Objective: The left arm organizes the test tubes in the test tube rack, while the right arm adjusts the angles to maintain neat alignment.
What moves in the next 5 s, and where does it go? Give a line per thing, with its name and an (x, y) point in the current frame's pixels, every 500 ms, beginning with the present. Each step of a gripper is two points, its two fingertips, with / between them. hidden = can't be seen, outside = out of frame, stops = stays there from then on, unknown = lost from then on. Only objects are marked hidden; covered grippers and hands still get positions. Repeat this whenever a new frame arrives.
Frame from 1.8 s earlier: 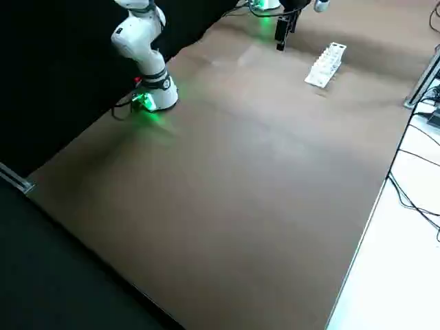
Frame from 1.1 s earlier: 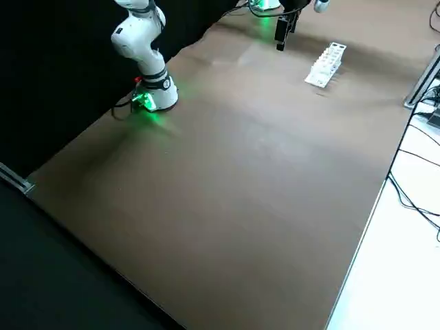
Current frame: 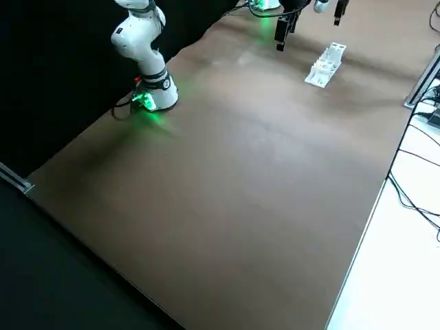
robot's left gripper: (336, 24)/(340, 15) (328, 40)/(333, 31) (327, 47)/(331, 40) (328, 49)/(331, 43) (330, 50)/(333, 45) (329, 50)/(331, 46) (328, 50)/(329, 47) (329, 50)/(330, 46) stops
robot's right gripper: (281, 48)/(290, 32) (281, 48)/(290, 32) (281, 48)/(290, 32) (281, 48)/(290, 32) (281, 48)/(290, 32) (281, 48)/(290, 32) (281, 48)/(290, 32) (281, 48)/(290, 32) (277, 52)/(288, 35) (270, 56)/(280, 38) (271, 56)/(279, 38)

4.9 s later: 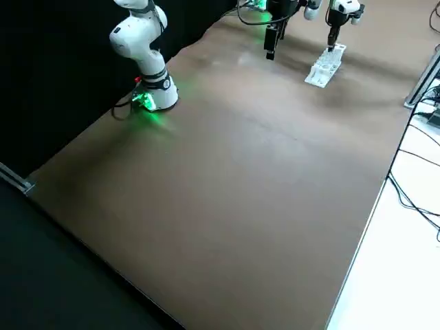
robot's left gripper: (331, 49)/(333, 46) (331, 49)/(333, 46) (332, 49)/(333, 46) (332, 48)/(333, 46) (332, 48)/(333, 47) (332, 47)/(333, 46) (334, 43)/(334, 41) (335, 38)/(336, 36) (337, 32)/(337, 30) (341, 26)/(341, 24) (347, 24)/(347, 23)

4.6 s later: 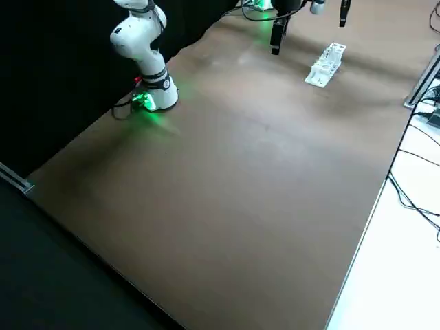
robot's left gripper: (342, 25)/(342, 23) (348, 24)/(348, 23) (347, 27)/(348, 26) (346, 29)/(347, 28) (345, 31)/(346, 30) (344, 31)/(345, 30) (343, 32)/(344, 30) (343, 32)/(344, 30) (342, 32)/(343, 29) (358, 9)/(360, 3) outside
robot's right gripper: (276, 52)/(282, 34) (276, 52)/(282, 34) (276, 52)/(282, 34) (276, 52)/(282, 34) (276, 52)/(282, 34) (276, 51)/(282, 33) (277, 51)/(282, 33) (277, 51)/(282, 33) (277, 51)/(282, 33) (284, 43)/(286, 26) (293, 36)/(293, 19)

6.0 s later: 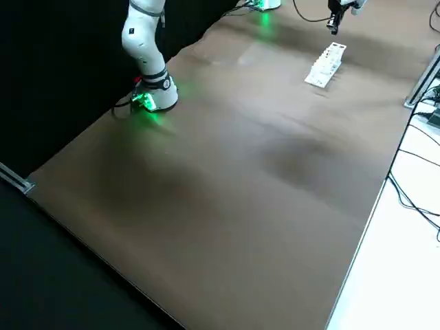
robot's right gripper: (334, 33)/(335, 32) (344, 46)/(345, 46) (346, 51)/(346, 50) (344, 49)/(344, 49) (342, 50)/(343, 49) (338, 51)/(338, 51) (338, 51)/(338, 51) (338, 51)/(338, 50) (339, 50)/(339, 49) stops

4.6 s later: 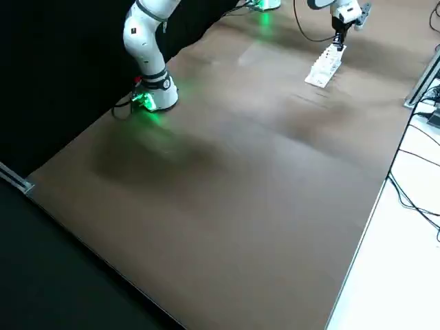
robot's right gripper: (340, 49)/(341, 48) (340, 49)/(341, 47) (340, 47)/(341, 46) (336, 46)/(337, 44) (336, 45)/(337, 43) (331, 47)/(331, 46) (328, 46)/(328, 44) (321, 45)/(322, 44) (327, 47)/(327, 45) stops

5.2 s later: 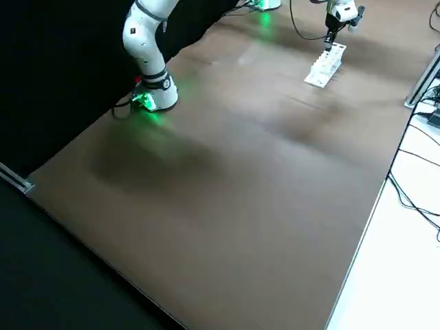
robot's right gripper: (329, 50)/(329, 48) (329, 51)/(329, 50) (331, 50)/(331, 49) (331, 50)/(332, 49) (331, 49)/(332, 48) (331, 48)/(332, 47) (332, 46)/(333, 44) (330, 36)/(331, 34) (329, 32)/(330, 30) (325, 47)/(325, 46) (307, 48)/(308, 46)

